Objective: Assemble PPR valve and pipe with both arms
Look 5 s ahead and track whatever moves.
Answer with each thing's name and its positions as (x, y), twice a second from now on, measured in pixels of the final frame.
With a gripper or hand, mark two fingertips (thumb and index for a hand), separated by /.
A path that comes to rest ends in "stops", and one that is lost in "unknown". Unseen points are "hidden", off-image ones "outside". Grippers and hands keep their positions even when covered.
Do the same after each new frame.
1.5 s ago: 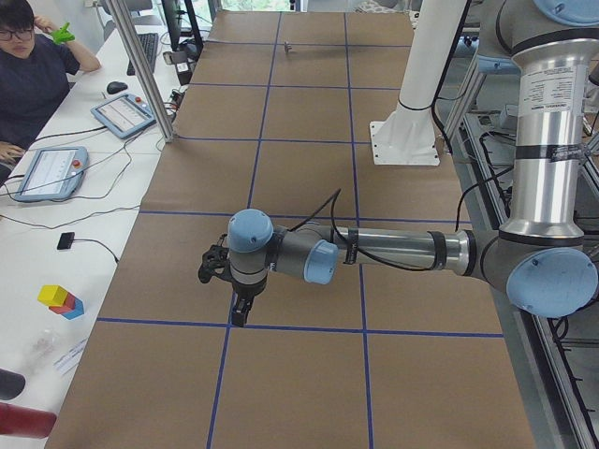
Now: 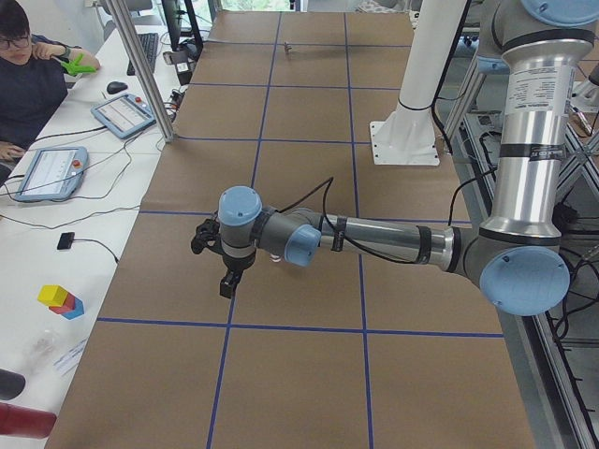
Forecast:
white PPR valve: (275, 250) (275, 250) (275, 250) (275, 250) (276, 247) (278, 236) (279, 217) (278, 182) (277, 148) (278, 127) (282, 129)
green-handled reacher stick: (72, 65) (70, 75) (67, 85) (67, 93) stops
hand on the right: (36, 50)/(35, 56) (36, 53)/(37, 60) (36, 56)/(39, 64) (37, 59)/(41, 69) (43, 62)/(45, 72) (45, 65)/(47, 74) (47, 67)/(49, 76) (48, 67)/(49, 76) (49, 68)/(49, 77) stops
robot's left gripper: (231, 296)/(246, 268) (247, 247)/(257, 223) (263, 247)/(271, 225) (267, 254)/(275, 233) (270, 258)/(277, 238) (277, 251)/(280, 240) (277, 200)/(279, 191) (289, 136)/(289, 129) (280, 125)/(280, 119) (283, 131)/(283, 125) (286, 132)/(286, 126)

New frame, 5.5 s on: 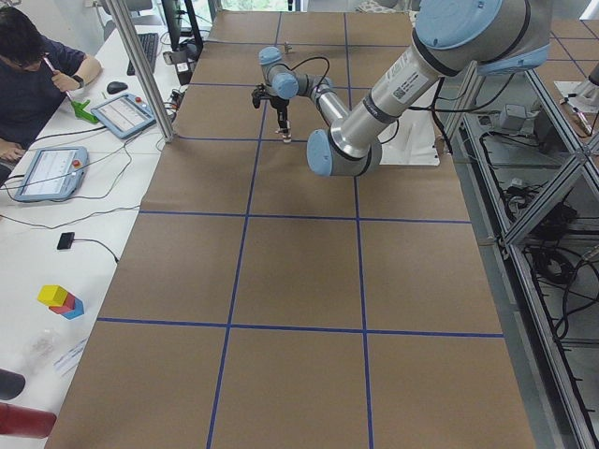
small metal pipe fitting: (287, 47) (287, 47) (287, 47) (287, 47) (287, 47) (287, 47) (287, 47) (287, 47) (281, 42) (276, 41) (279, 59)
green-handled reacher stick: (71, 95) (69, 95) (68, 94) (65, 82) stops
robot's left gripper: (285, 134)/(286, 124) (278, 124)/(279, 109) (262, 163)/(268, 146) (253, 186)/(262, 168) (254, 186)/(262, 168) (254, 186)/(263, 168) (254, 186)/(263, 167) (254, 186)/(263, 167) (255, 185)/(263, 166) (251, 188)/(261, 170) (229, 223)/(245, 203)
robot's right gripper: (291, 14)/(291, 7) (289, 16)/(290, 9) (289, 30)/(289, 21) (287, 39)/(286, 31) (287, 49)/(284, 40) (288, 51)/(285, 43) (289, 52)/(286, 46) (289, 53)/(287, 48) (288, 52)/(287, 50) (272, 40)/(271, 38) (265, 41)/(266, 39)

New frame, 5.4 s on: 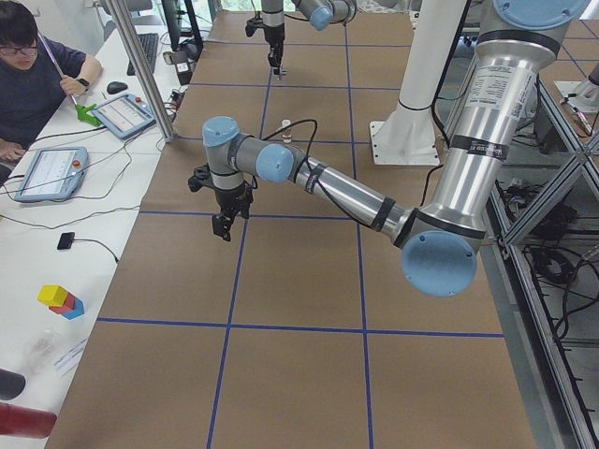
small metal pipe fitting: (281, 74) (282, 94) (284, 112) (284, 115) (285, 117) stops
hand on the left: (21, 148)/(24, 153) (21, 147)/(24, 153) (20, 144)/(24, 151) (18, 121)/(24, 130) (14, 100)/(23, 110) (7, 92)/(16, 100) (11, 117)/(19, 125) (16, 142)/(21, 150) (17, 149)/(22, 156) stops
hand on the right: (65, 76)/(61, 82) (65, 76)/(61, 82) (64, 76)/(61, 82) (61, 76)/(58, 82) (59, 76)/(55, 82) stops
robot's right gripper: (277, 73)/(279, 70) (283, 102)/(284, 98) (282, 112)/(283, 109) (281, 115)/(283, 111) (282, 117)/(284, 113) (283, 118)/(285, 114) (284, 119)/(286, 115) (285, 120)/(287, 116) (286, 121)/(287, 117) (286, 122)/(287, 118) (283, 123)/(288, 112)

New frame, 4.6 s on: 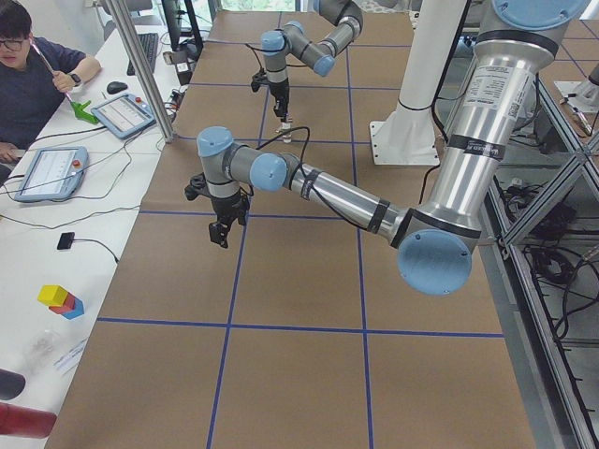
robot's left gripper: (225, 246)/(242, 226) (225, 246)/(242, 226) (224, 245)/(241, 224) (218, 250)/(236, 228) (217, 278)/(235, 252) (220, 298)/(236, 269) (231, 319)/(244, 287) (238, 330)/(249, 296) (238, 331)/(249, 297) (240, 333)/(251, 299) (243, 333)/(253, 299)
robot's right gripper: (285, 122)/(287, 118) (282, 123)/(287, 110) (271, 102)/(277, 90) (269, 62)/(272, 51) (274, 34)/(273, 24) (282, 23)/(282, 14) (293, 20)/(293, 11) (299, 15)/(300, 7) (301, 11)/(303, 5) stops

